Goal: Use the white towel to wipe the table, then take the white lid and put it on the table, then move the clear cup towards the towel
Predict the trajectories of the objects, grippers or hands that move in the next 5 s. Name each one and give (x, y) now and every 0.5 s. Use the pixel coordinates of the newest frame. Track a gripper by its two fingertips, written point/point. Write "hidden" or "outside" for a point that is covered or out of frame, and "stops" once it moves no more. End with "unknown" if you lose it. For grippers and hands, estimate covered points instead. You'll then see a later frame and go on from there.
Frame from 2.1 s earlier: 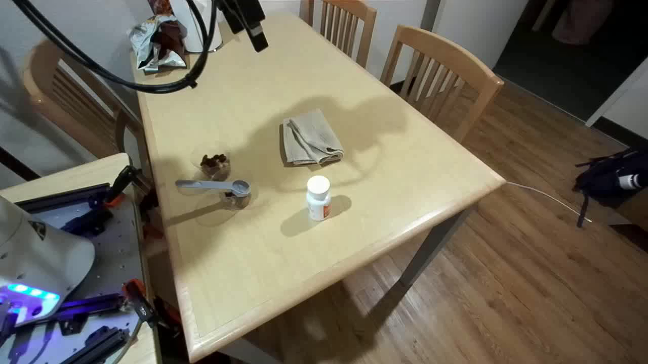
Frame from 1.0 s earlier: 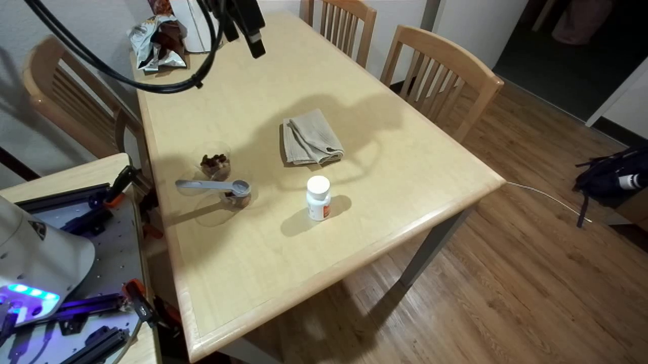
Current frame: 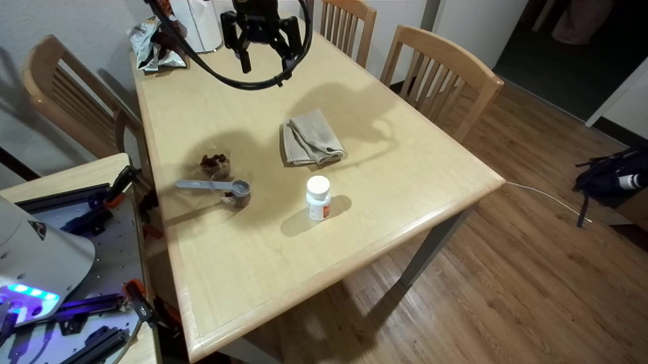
white towel: (311, 139) (311, 139) (311, 139) (311, 139) (311, 139) (312, 139) (310, 140) (304, 140) (298, 140) (309, 133) (330, 120)
gripper: (287, 78)/(250, 73) (289, 83)/(250, 79) (303, 101)/(265, 100) (306, 105)/(270, 105) (314, 126)/(282, 129) (317, 140)/(295, 142) (311, 139)/(303, 140) (304, 138)/(303, 138) (286, 142)/(284, 142) (294, 137)/(292, 137) (320, 123)/(318, 124)

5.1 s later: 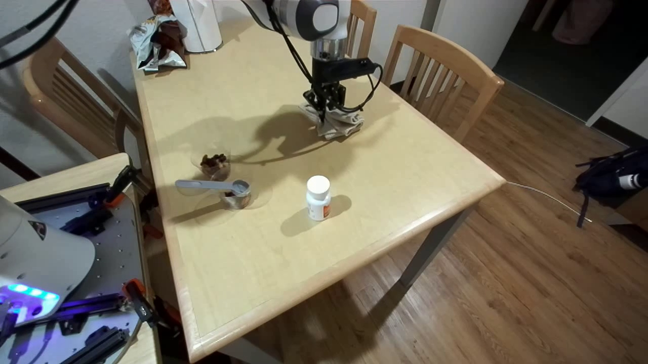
white towel: (333, 118) (343, 112) (345, 111) (330, 121) (307, 133) (291, 138) (280, 142) (285, 138) (293, 127) (307, 114) (321, 110)
gripper: (323, 121)/(322, 122) (338, 112)/(337, 112) (337, 113)/(336, 113) (320, 126)/(319, 127) (290, 132)/(289, 132) (269, 131)/(268, 131) (268, 139)/(266, 139) (278, 141)/(277, 141) (286, 125)/(284, 125) (304, 115)/(303, 116) (321, 114)/(320, 114)

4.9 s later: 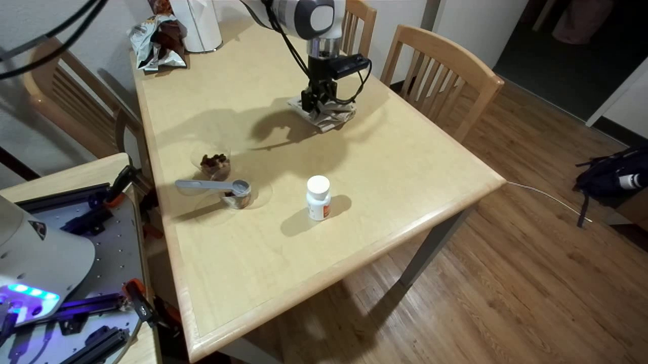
white towel: (322, 111) (319, 108) (316, 104) (315, 108) (315, 117) (305, 127) (297, 133) (297, 136) (295, 142) (294, 150) (300, 158)
gripper: (318, 117)/(317, 117) (320, 101)/(319, 102) (315, 101)/(314, 101) (309, 109)/(308, 109) (309, 119)/(308, 119) (291, 124)/(290, 124) (283, 125)/(283, 124) (289, 128)/(288, 128) (286, 141)/(286, 141) (281, 152)/(281, 152) (289, 162)/(289, 162)

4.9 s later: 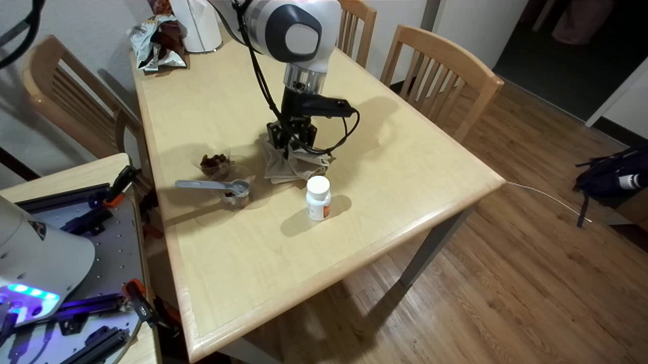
white towel: (297, 158) (310, 158) (331, 149) (342, 146) (346, 143) (351, 139) (357, 135) (363, 132) (358, 131) (348, 131) (346, 131)
gripper: (286, 160)/(286, 160) (300, 161)/(300, 161) (335, 145)/(334, 145) (358, 143)/(358, 143) (367, 140)/(366, 141) (373, 138)/(372, 138) (384, 130)/(383, 131) (386, 129)/(385, 130) (381, 133)/(379, 133) (374, 136)/(369, 137) (379, 89)/(355, 91)

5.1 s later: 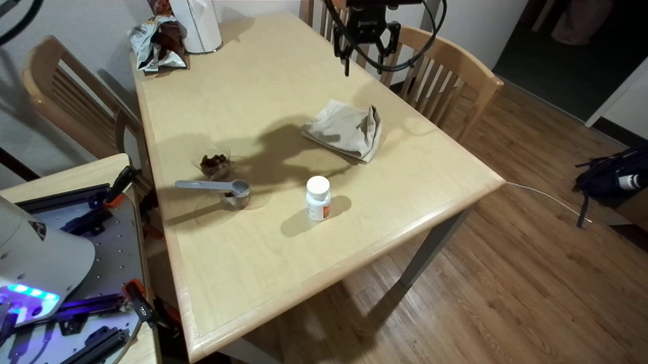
gripper: (379, 74)/(349, 76) (351, 73)/(314, 70) (323, 100)/(287, 94) (337, 109)/(299, 108) (343, 125)/(303, 124) (349, 141)/(306, 138) (345, 160)/(302, 154) (335, 182)/(294, 170) (333, 183)/(294, 170) (334, 188)/(297, 175) (327, 189)/(307, 181)

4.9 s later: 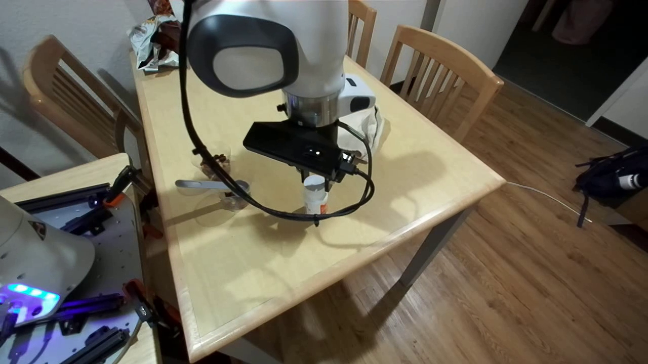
white lid: (314, 183) (318, 170) (323, 157) (317, 132) (316, 147) (314, 159) stops
gripper: (328, 189)/(306, 181) (329, 183)/(310, 176) (336, 159)/(316, 155) (327, 136)/(308, 135) (326, 150)/(308, 149) (321, 161)/(304, 160) (327, 160)/(300, 159) (334, 150)/(300, 149) (325, 137)/(289, 134) (294, 144)/(258, 135) (270, 143)/(234, 133)

